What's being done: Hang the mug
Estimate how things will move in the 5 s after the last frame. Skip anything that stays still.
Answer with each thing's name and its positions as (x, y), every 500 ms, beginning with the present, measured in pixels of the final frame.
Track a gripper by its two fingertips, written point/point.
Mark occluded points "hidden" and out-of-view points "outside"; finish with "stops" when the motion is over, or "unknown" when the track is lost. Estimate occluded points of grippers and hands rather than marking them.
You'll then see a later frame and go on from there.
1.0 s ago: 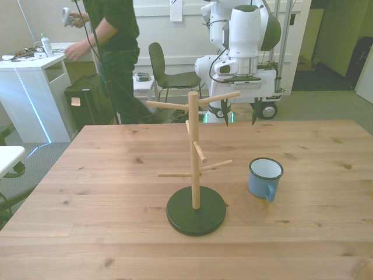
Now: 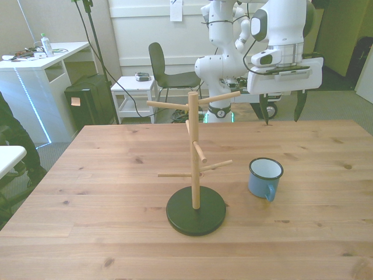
blue enamel mug: (265, 178) (265, 178) (265, 178) (265, 178) (265, 178) (265, 178) (265, 178) (260, 174) (254, 157) (251, 135) (257, 101)
robot gripper: (268, 125)/(295, 122) (279, 142)/(312, 141) (285, 159)/(318, 158) (278, 165)/(311, 165) (274, 174)/(306, 176) (270, 178)/(297, 181) (268, 178)/(283, 180) (270, 177)/(274, 180) (266, 161)/(269, 164) (262, 138)/(266, 141) (268, 105)/(272, 107)

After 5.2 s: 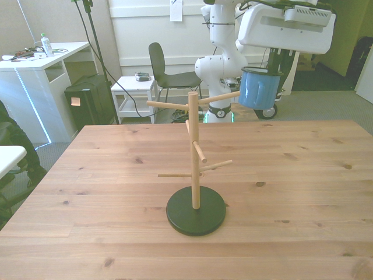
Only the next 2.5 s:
blue enamel mug: (259, 88) (248, 88) (233, 89) (224, 94) (225, 103) (228, 110)
robot gripper: (270, 91)/(274, 94) (259, 91)/(264, 94) (245, 92)/(249, 95) (237, 97)/(242, 100) (238, 100)/(244, 103) (241, 99)/(249, 102)

